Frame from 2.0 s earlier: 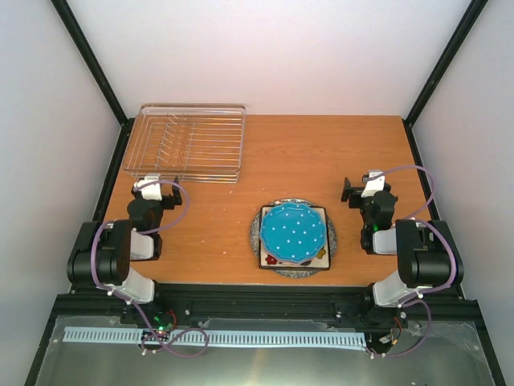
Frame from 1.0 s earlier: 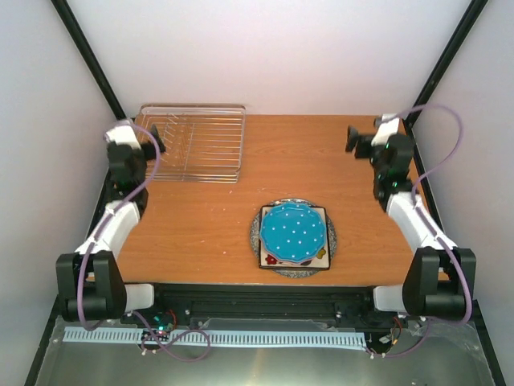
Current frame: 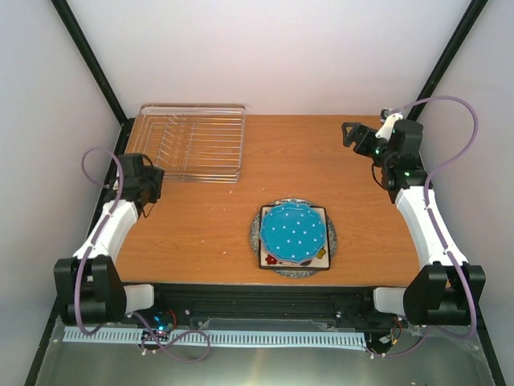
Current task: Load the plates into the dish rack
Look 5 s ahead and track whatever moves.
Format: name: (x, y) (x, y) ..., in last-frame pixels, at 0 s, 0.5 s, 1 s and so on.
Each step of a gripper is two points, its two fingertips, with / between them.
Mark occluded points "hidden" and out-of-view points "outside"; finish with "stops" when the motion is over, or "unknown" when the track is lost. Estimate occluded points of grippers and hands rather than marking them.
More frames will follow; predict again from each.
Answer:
wire dish rack: (186, 143) (186, 143) (186, 143) (186, 143) (186, 143) (193, 146) (197, 148) (196, 148) (189, 152) stops
robot's left gripper: (158, 183)/(160, 170) (131, 169)/(135, 149) (130, 182)/(137, 163) (129, 178)/(137, 159) (129, 176)/(138, 158) (128, 171)/(138, 153) (131, 174)/(141, 156) (126, 152)/(137, 135) (123, 139)/(136, 123) (119, 159)/(129, 138) (138, 185)/(139, 173)
robot's right gripper: (342, 125)/(366, 133) (285, 130)/(303, 134) (230, 147)/(243, 148) (231, 148)/(244, 149) (233, 151)/(242, 152) (239, 160)/(245, 160) (242, 163)/(247, 163) (241, 166)/(246, 167) (227, 175)/(241, 175) (234, 158)/(253, 158) (270, 147)/(290, 149)

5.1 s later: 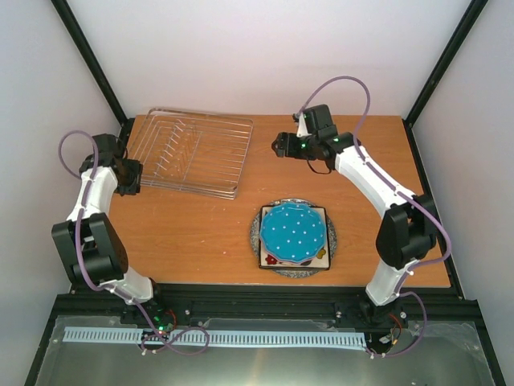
wire dish rack: (189, 153) (189, 153) (190, 152) (198, 150) (200, 161) (200, 161) (200, 161) (200, 161) (198, 161) (204, 158) (203, 158)
robot's left gripper: (138, 185)/(140, 174) (138, 180)/(140, 168) (141, 178)/(142, 176) (140, 160)/(140, 160) (142, 156)/(144, 154) (134, 155)/(147, 146) (126, 161)/(142, 147) (127, 171)/(142, 157) (125, 170)/(141, 156) (127, 176)/(144, 162) (128, 176)/(145, 162)
robot's right gripper: (271, 147)/(292, 149) (279, 149)/(299, 152) (279, 149)/(299, 152) (277, 150)/(297, 153) (270, 154)/(289, 152) (261, 160)/(273, 157) (254, 164)/(264, 161) (252, 163)/(257, 162) (252, 169)/(253, 169) (251, 184)/(251, 184) (245, 188)/(247, 189)

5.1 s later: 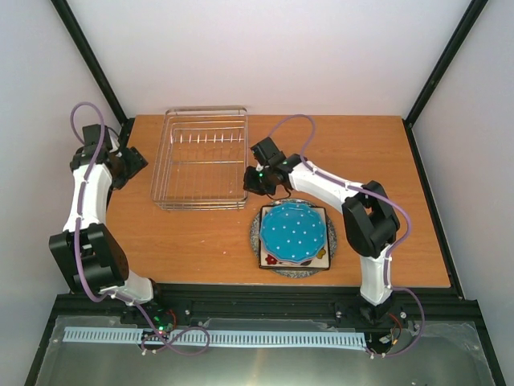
blue polka-dot plate: (292, 232) (292, 232) (292, 232) (292, 232) (292, 232) (292, 232) (292, 230) (292, 222) (289, 208) (276, 191) (264, 181)
robot's left gripper: (129, 176)/(145, 162) (130, 170)/(146, 155) (173, 186)/(190, 177) (208, 197)/(228, 192) (207, 196)/(231, 190) (205, 192)/(230, 186) (205, 192)/(230, 185) (207, 193)/(232, 188) (206, 194)/(231, 190) (218, 191)/(238, 187) (220, 191)/(239, 187)
robot's right gripper: (243, 189)/(246, 190) (243, 189)/(253, 192) (291, 204)/(304, 206) (328, 237)/(341, 240) (319, 236)/(329, 238) (322, 232)/(327, 233) (322, 226)/(322, 226) (326, 219)/(326, 219) (317, 198)/(317, 198) (299, 176)/(299, 176) (292, 170)/(292, 170)

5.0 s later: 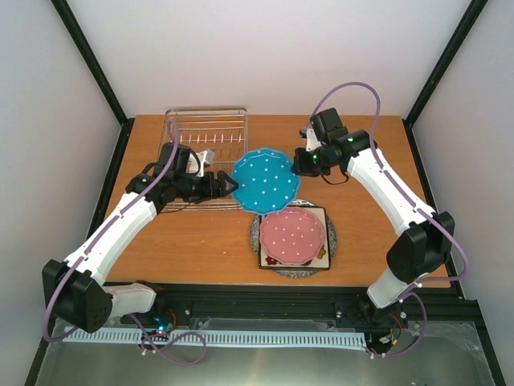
blue polka-dot plate: (265, 181) (259, 179) (256, 174) (246, 179) (253, 174) (254, 171) (252, 164) (248, 145) (237, 140) (231, 127) (235, 124)
robot's left gripper: (220, 191)/(239, 187) (224, 190)/(240, 185) (234, 184)/(236, 183) (223, 190)/(225, 189) (230, 185)/(232, 183) (232, 182)/(233, 180) (232, 182)/(233, 180) (229, 160)/(231, 158) (221, 156)/(229, 149) (208, 140)/(221, 130) (190, 147)/(206, 136)
robot's right gripper: (292, 170)/(292, 170) (284, 168)/(285, 168) (283, 164)/(284, 164) (284, 157)/(292, 160) (279, 164)/(285, 167) (279, 162)/(284, 166) (276, 163)/(278, 165) (272, 138)/(276, 139) (261, 132)/(264, 132) (255, 116)/(258, 116) (257, 117)/(260, 117)

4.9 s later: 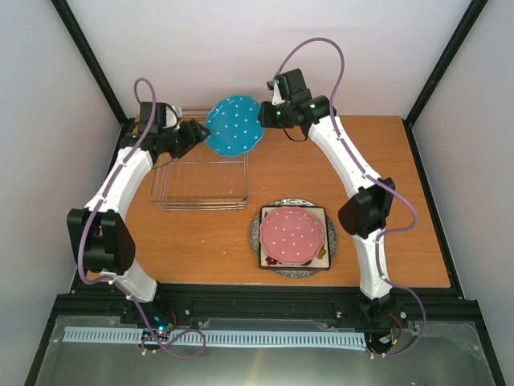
wire dish rack: (202, 158) (202, 158) (202, 158) (202, 157) (202, 155) (193, 153) (205, 158) (213, 161) stops
blue polka-dot plate: (234, 125) (239, 118) (242, 115) (243, 115) (243, 116) (244, 118) (246, 119) (249, 116) (240, 115) (235, 109) (234, 113)
robot's left gripper: (195, 144)/(210, 133) (135, 143)/(155, 130) (133, 168)/(152, 155) (146, 169)/(158, 160) (157, 175)/(159, 174) (152, 186)/(152, 186) (175, 187)/(176, 187) (179, 195)/(184, 190) (174, 195)/(189, 182) (157, 188)/(175, 170) (156, 189)/(176, 169)
robot's right gripper: (257, 118)/(260, 118) (261, 109)/(264, 109) (261, 106)/(264, 106) (262, 106)/(265, 105) (263, 106)/(266, 106) (263, 108)/(266, 107) (262, 110)/(265, 109) (266, 103)/(268, 102) (253, 104)/(255, 102) (242, 99)/(245, 98) (243, 103)/(245, 102)

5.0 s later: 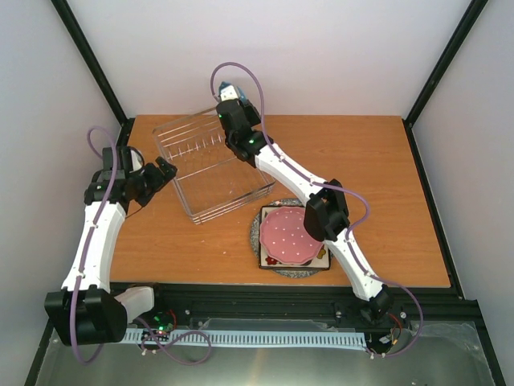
blue polka-dot plate: (234, 113) (234, 117) (231, 126) (228, 134) stops
robot's left gripper: (156, 189)/(176, 168) (153, 188)/(173, 168) (152, 188)/(172, 167) (151, 187)/(171, 167) (151, 189)/(171, 168) (153, 190)/(173, 170) (174, 176)/(198, 163) (266, 201)/(297, 208) (285, 222)/(308, 227) (315, 226)/(330, 225) (318, 244)/(331, 242)
robot's right gripper: (242, 103)/(245, 102) (241, 109)/(244, 108) (239, 112)/(241, 111) (231, 129)/(233, 128) (227, 131)/(236, 126) (226, 119)/(241, 114) (269, 126)/(291, 123) (329, 193)/(350, 194) (386, 181)/(422, 196) (404, 176)/(443, 193) (408, 178)/(448, 195)

